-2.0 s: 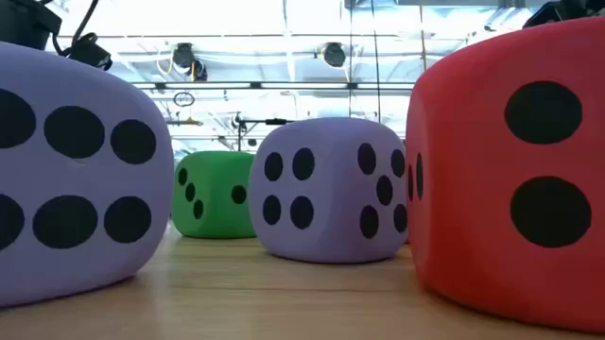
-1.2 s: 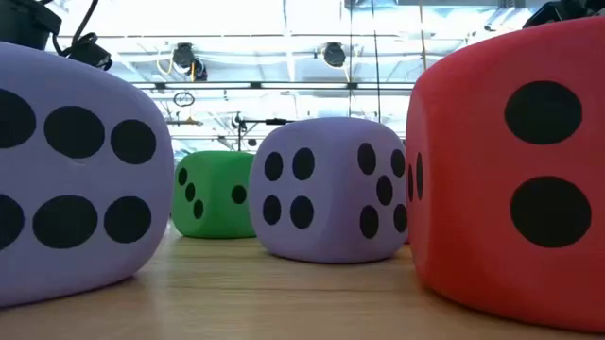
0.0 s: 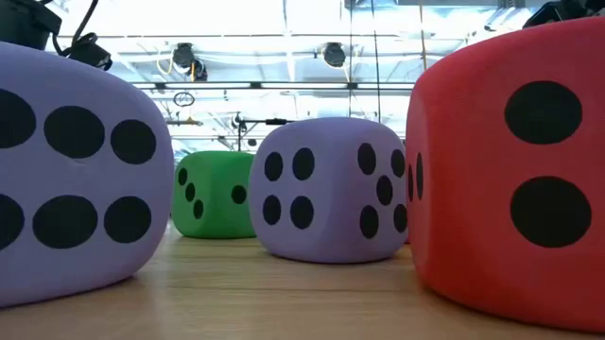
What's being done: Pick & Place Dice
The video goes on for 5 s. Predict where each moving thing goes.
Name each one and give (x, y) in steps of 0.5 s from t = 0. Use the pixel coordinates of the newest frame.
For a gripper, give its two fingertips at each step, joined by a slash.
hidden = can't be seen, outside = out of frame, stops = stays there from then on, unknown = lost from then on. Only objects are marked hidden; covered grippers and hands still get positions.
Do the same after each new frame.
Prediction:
robot's left gripper: (162, 125)/(162, 124) (162, 125)/(162, 124) (162, 125)/(162, 124) (162, 125)/(162, 124) (167, 92)/(167, 91) (167, 89)/(167, 88) (162, 107)/(163, 107) (162, 115)/(162, 115) (161, 117)/(162, 117) stops
robot's right gripper: (470, 80)/(470, 80) (470, 80)/(470, 80) (470, 80)/(470, 80) (470, 80)/(470, 80) (470, 79)/(470, 79) (458, 75)/(458, 75) (417, 39)/(417, 40) (392, 43)/(390, 56) (398, 54)/(387, 88) (408, 121)/(399, 136) (417, 145)/(407, 156)

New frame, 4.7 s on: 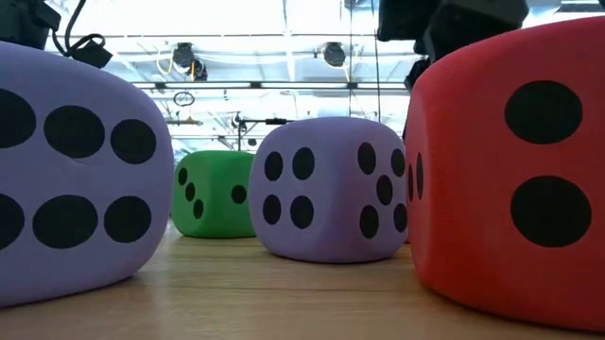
robot's right gripper: (408, 125)/(399, 140) (411, 148)/(402, 161) (401, 148)/(396, 160) (382, 109)/(394, 142) (395, 154)/(405, 173) (389, 116)/(393, 149) (407, 117)/(404, 142) (435, 103)/(431, 124) (512, 7)/(460, 63) (504, 131)/(449, 134) (457, 110)/(430, 117)

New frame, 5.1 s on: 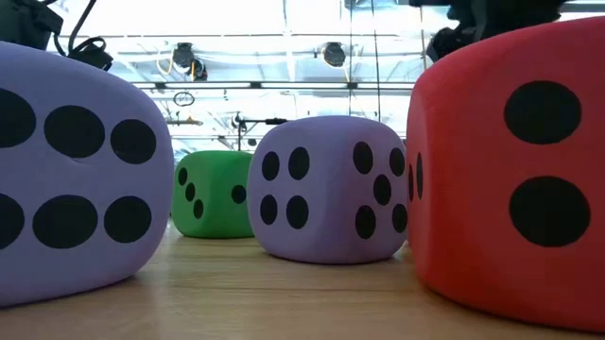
orange foam die: hidden hidden hidden (418, 181) (412, 190) (410, 194) (406, 195) (401, 191) (396, 194) stops
robot's right gripper: (465, 86)/(430, 106) (456, 102)/(384, 103) (490, 121)/(395, 121) (485, 159)/(386, 158) (420, 168)/(371, 182) (415, 172)/(382, 189) (399, 172)/(382, 188) (378, 163)/(376, 172) (361, 112)/(363, 126) (365, 138)/(373, 140) (355, 147)/(357, 147)

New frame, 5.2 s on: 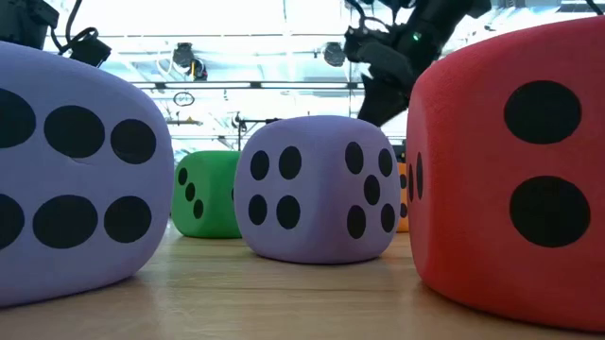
orange foam die: (393, 197) (393, 197) (393, 197) (393, 197) (393, 197) (386, 193) (376, 188) (382, 189) (391, 192) (401, 195) (401, 195)
robot's left gripper: (164, 115)/(164, 115) (163, 119)/(164, 119) (163, 120)/(164, 120) (161, 127)/(162, 127) (160, 130)/(161, 130) (161, 129)/(161, 129) (162, 124)/(162, 125) stops
robot's right gripper: (347, 133)/(350, 135) (358, 138)/(365, 139) (373, 136)/(362, 136) (390, 139)/(360, 138) (395, 148)/(355, 147) (397, 177)/(354, 177) (389, 194)/(360, 198) (381, 167)/(357, 175) (376, 128)/(358, 133) (392, 125)/(365, 133) (412, 133)/(386, 145)

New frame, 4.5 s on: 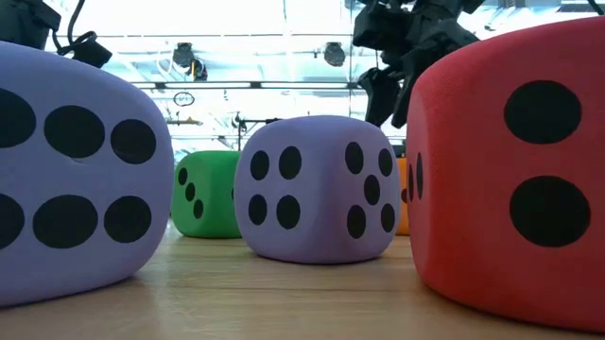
orange foam die: (401, 195) (401, 195) (401, 195) (402, 196) (406, 188) (412, 177) (409, 190) (405, 195) stops
robot's right gripper: (392, 125)/(365, 133) (412, 133)/(386, 145) (412, 144)/(393, 157) (407, 155)/(389, 166) (412, 179)/(392, 185) (397, 150)/(373, 151) (401, 154)/(381, 152) (402, 153)/(377, 152) (394, 153)/(365, 160) (395, 188)/(365, 188) (398, 196)/(367, 195)

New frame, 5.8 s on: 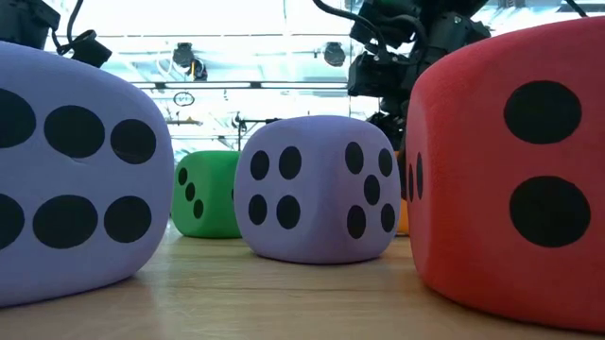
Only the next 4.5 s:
orange foam die: (400, 193) (347, 110) hidden hidden hidden hidden hidden hidden hidden hidden
robot's left gripper: (163, 118)/(164, 119) (163, 118)/(164, 118) (163, 118)/(164, 118) (164, 114)/(164, 114) (164, 114)/(164, 114) (164, 113)/(165, 114) (167, 91)/(167, 90) (225, 57)/(226, 56) (292, 114)/(293, 114) (330, 137)/(330, 137)
robot's right gripper: (387, 174)/(365, 180) (342, 109)/(339, 109) (339, 168)/(340, 163) (339, 198)/(341, 193) (338, 198)/(342, 194) (339, 188)/(342, 185) (345, 191)/(349, 188) (342, 190)/(344, 185) (340, 189)/(340, 183) (329, 182)/(329, 177)

